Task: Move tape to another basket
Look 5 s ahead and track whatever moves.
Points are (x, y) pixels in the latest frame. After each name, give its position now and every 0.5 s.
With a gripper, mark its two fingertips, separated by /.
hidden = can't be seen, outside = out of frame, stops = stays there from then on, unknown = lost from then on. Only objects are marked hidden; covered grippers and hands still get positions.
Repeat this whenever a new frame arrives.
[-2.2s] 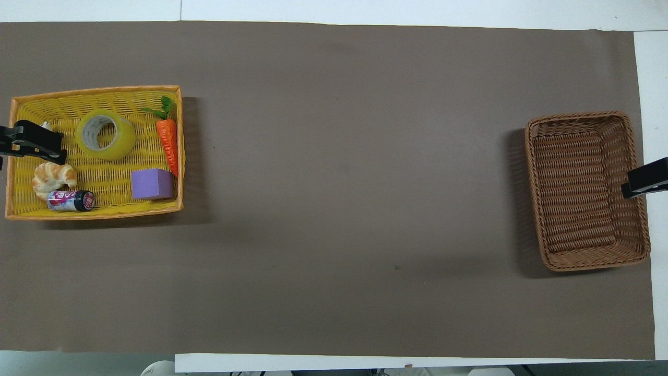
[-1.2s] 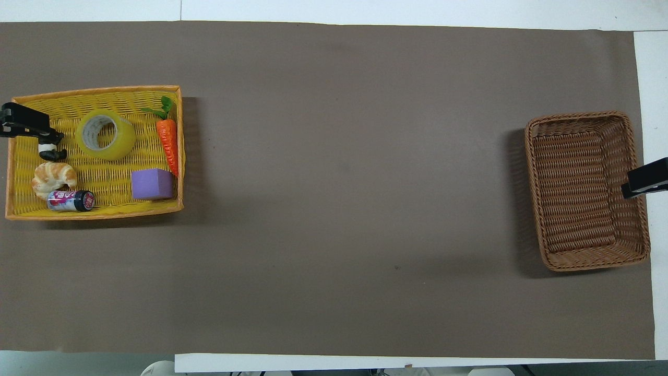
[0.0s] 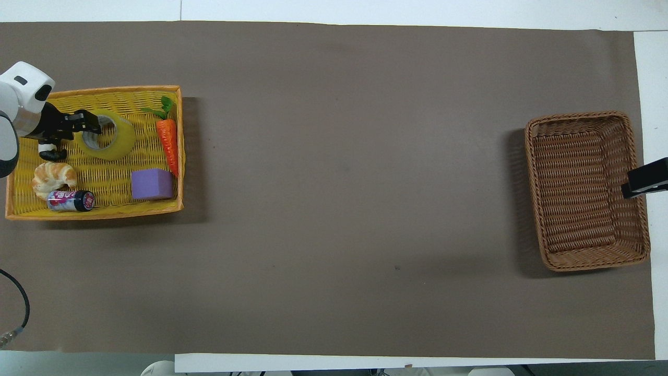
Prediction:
yellow tape roll: (105, 135) (105, 134) (110, 125) (204, 118) (281, 139) (297, 147) stops
robot's left gripper: (95, 129)/(68, 135) (98, 137)/(86, 140) (92, 123)/(83, 125) (190, 125)/(181, 128) (279, 150)/(269, 153) (283, 153)/(274, 156) stops
robot's right gripper: outside/(628, 191) outside/(628, 191) outside/(628, 191) outside/(629, 191) outside/(653, 196) (616, 167)/(580, 162) (437, 154)/(413, 137) (366, 149)/(347, 126) (352, 156)/(335, 135) (328, 162)/(308, 143) (329, 161)/(311, 143)

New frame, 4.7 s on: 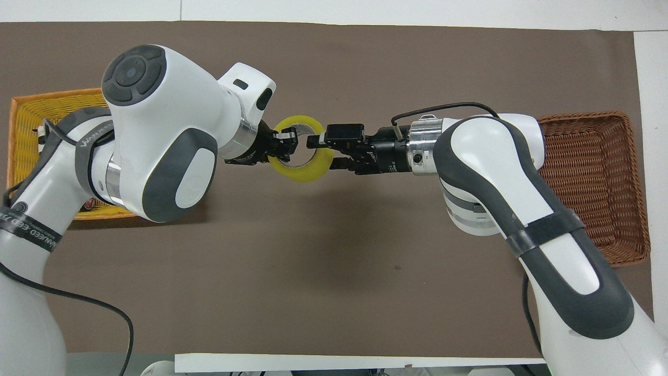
yellow tape roll: (301, 148) (301, 148) (303, 147) (349, 139) (455, 142) (581, 178) (582, 187) (579, 194) stops
robot's left gripper: (284, 155)/(275, 157) (285, 155)/(275, 158) (287, 155)/(270, 160) (193, 119)/(148, 136) (42, 120)/outside (48, 124)/outside (60, 131)/(3, 128) (75, 139)/(15, 137) (77, 149)/(18, 147) (57, 150)/outside (58, 150)/outside
robot's right gripper: (330, 162)/(310, 142) (323, 158)/(311, 146) (324, 157)/(312, 146) (338, 153)/(327, 142) (472, 139)/(467, 131) (614, 189)/(613, 188) (604, 192)/(603, 192) (592, 195)/(591, 196) (591, 195)/(588, 196) (604, 185)/(594, 190) (649, 147)/(618, 164)

